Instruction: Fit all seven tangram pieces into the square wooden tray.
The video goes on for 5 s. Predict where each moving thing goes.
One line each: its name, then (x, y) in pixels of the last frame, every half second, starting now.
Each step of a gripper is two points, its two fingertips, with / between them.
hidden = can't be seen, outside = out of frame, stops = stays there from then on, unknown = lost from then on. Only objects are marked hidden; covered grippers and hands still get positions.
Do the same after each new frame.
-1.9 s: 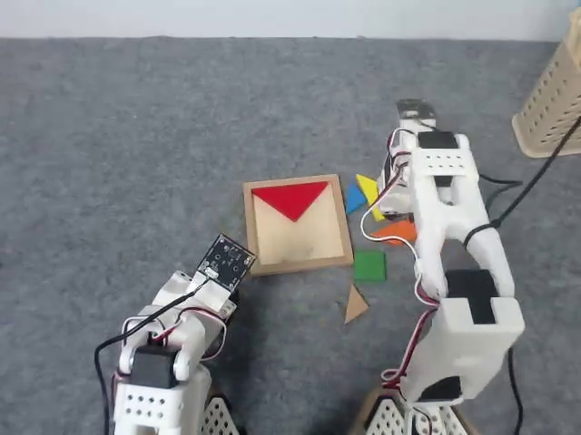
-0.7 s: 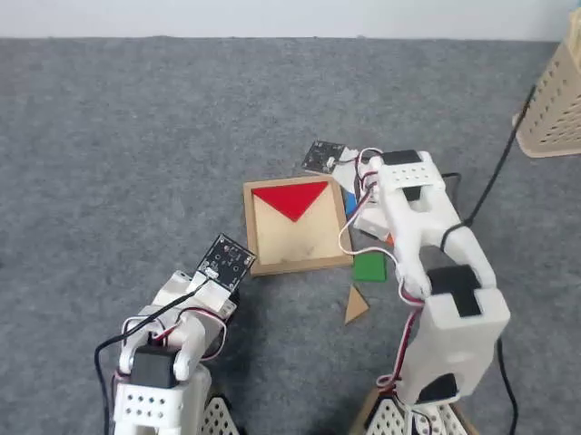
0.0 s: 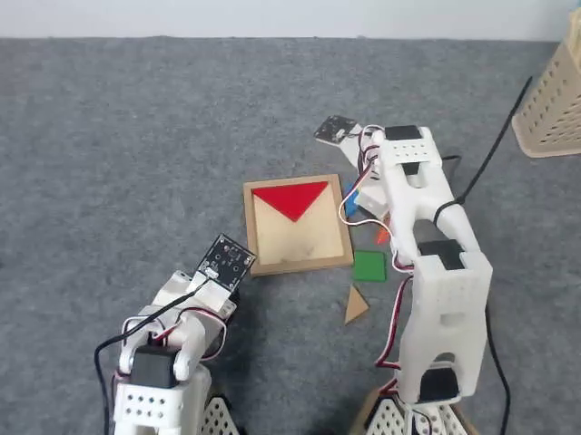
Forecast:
yellow triangle: hidden (389, 217) (389, 215) (389, 213) (392, 212) (396, 211) (404, 209) (357, 209) (327, 218) (321, 223) (322, 225)
orange parallelogram: (392, 225) (410, 247) stops
right gripper: (379, 221)/(395, 198) (386, 209)/(401, 192) (384, 230)/(400, 205) (386, 237)/(402, 206) (386, 239)/(403, 207) (386, 239)/(403, 208) (374, 221)/(396, 197) (329, 216)/(353, 196) (300, 228)/(326, 206) (297, 229)/(322, 212) (300, 227)/(323, 217)

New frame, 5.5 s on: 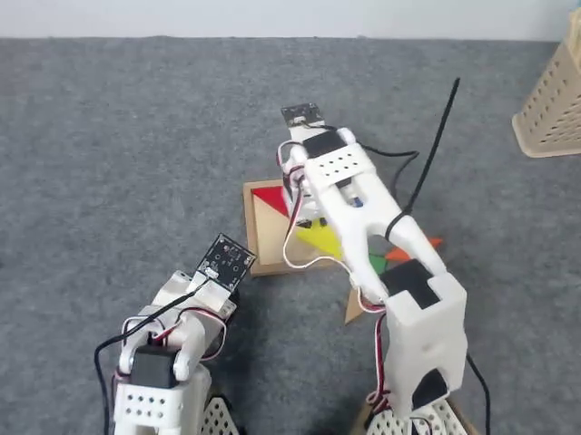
orange parallelogram: (414, 249) (414, 249) (414, 249) (414, 249) (414, 249) hidden hidden hidden hidden (419, 263) (419, 261)
right gripper: (303, 226)/(324, 221) (306, 224)/(326, 219) (317, 209)/(337, 204) (362, 206)/(382, 200) (406, 236)/(424, 226) (405, 246)/(421, 232) (405, 256)/(419, 239) (410, 262)/(422, 242) (415, 266)/(427, 245) (421, 270)/(432, 248) (420, 276)/(432, 252)

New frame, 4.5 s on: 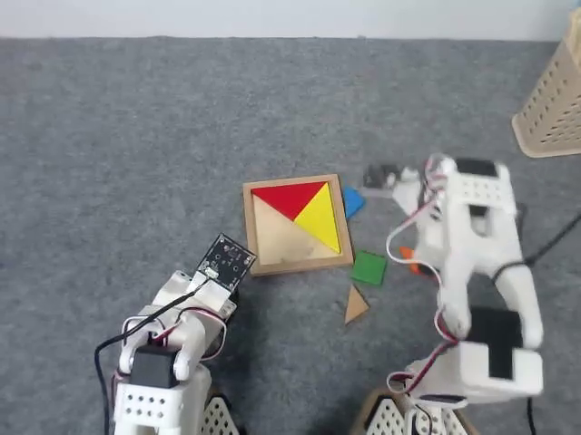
orange parallelogram: (419, 263) (419, 261) (411, 250) (363, 225) (285, 210) (268, 217) (269, 221) (269, 220) (269, 220) (277, 226) (292, 235)
left gripper: (221, 292)/(227, 296) (221, 292)/(227, 296) (221, 292)/(227, 296) (221, 292)/(227, 296) (221, 292)/(227, 296) (221, 292)/(227, 296) (219, 291)/(226, 296) (217, 291)/(224, 296) (178, 292)/(186, 295) (159, 294)/(167, 295) (159, 294)/(167, 295)
right gripper: (421, 270)/(432, 248) (420, 276)/(432, 252) (403, 258)/(418, 240) (355, 227)/(371, 211) (275, 212)/(293, 198) (256, 214)/(276, 201) (289, 230)/(310, 217) (345, 251)/(366, 241) (307, 244)/(327, 232) (286, 237)/(305, 225) (305, 239)/(323, 227)

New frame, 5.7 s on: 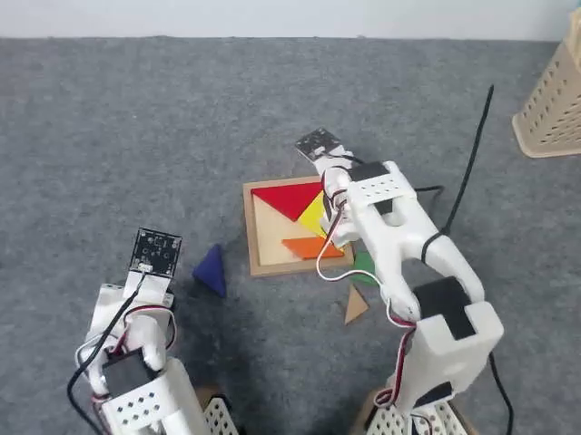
left gripper: (159, 294)/(167, 295) (160, 295)/(168, 296) (169, 277)/(180, 287) (234, 274)/(249, 291) (328, 285)/(346, 304) (341, 285)/(358, 305) (350, 289)/(365, 310) (353, 291)/(369, 314) (351, 290)/(366, 310) (349, 288)/(364, 307) (347, 286)/(362, 304)
right gripper: (332, 241)/(349, 231) (377, 267)/(391, 262) (408, 287)/(419, 283) (427, 300)/(436, 298) (427, 302)/(436, 300) (428, 302)/(437, 300) (428, 303)/(437, 301) (430, 303)/(439, 301) (430, 303)/(439, 301) (445, 303)/(454, 303) (464, 304)/(473, 305)

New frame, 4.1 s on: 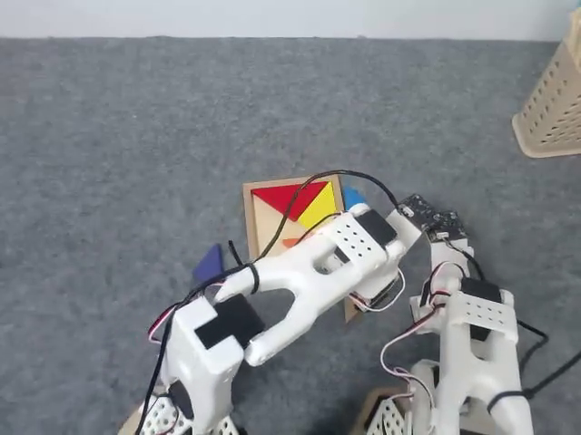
left gripper: (350, 290)/(365, 308) (348, 288)/(363, 306) (347, 288)/(362, 307) (349, 297)/(364, 318) (350, 298)/(365, 320) (350, 296)/(368, 321) (352, 295)/(370, 319) (351, 279)/(365, 299) (346, 266)/(360, 286) (344, 278)/(358, 300) (342, 291)/(356, 314)
right gripper: (430, 303)/(439, 301) (449, 304)/(458, 303) (466, 305)/(475, 306) (474, 307)/(483, 308) stops

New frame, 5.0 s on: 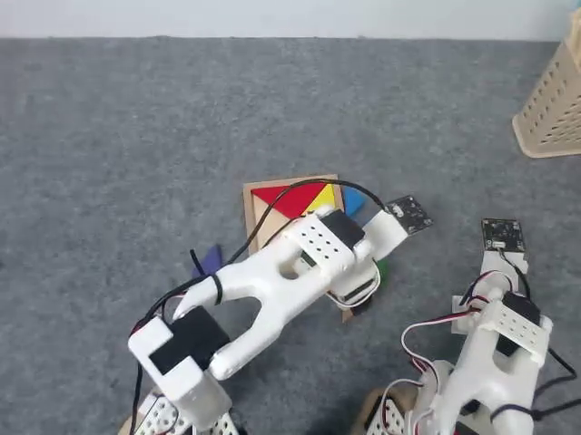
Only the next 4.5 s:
small tan triangle: (353, 304) (350, 305) (347, 305) (341, 299) (322, 265) (302, 232) (295, 220) (296, 223) (292, 231) (292, 231)
left gripper: (342, 291)/(356, 314) (342, 293)/(354, 315) (341, 296)/(351, 317) (337, 291)/(345, 311) (318, 256)/(324, 275) (299, 221)/(303, 240) (292, 208)/(294, 227) (294, 210)/(293, 229) (294, 213)/(292, 235) (282, 201)/(290, 216)

